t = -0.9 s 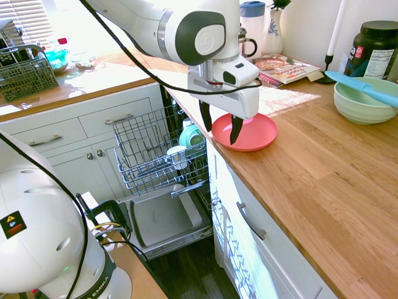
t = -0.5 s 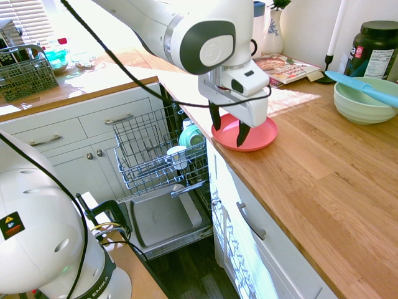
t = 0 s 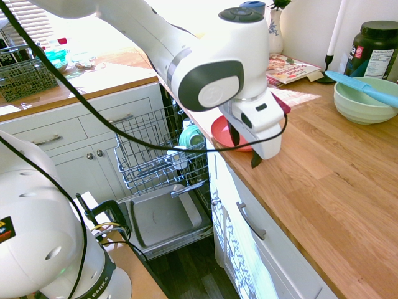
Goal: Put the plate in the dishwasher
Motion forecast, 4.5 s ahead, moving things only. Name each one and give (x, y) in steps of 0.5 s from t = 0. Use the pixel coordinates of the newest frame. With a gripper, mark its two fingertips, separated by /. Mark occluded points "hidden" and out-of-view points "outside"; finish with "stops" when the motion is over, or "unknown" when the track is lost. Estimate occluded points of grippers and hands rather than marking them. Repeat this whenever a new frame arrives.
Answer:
pink plastic plate: (244, 132) (243, 131) (243, 131) (241, 130) (237, 126) (246, 71) (184, 35) (170, 67) (164, 109) (160, 132)
robot gripper: (236, 146)/(252, 168) (250, 131)/(268, 154) (254, 138)/(269, 153) (256, 141)/(264, 149) (261, 134)/(263, 138) (272, 60)/(276, 64) (197, 12)/(201, 14) (174, 44)/(178, 45) (160, 88)/(163, 88) (152, 112)/(155, 111)

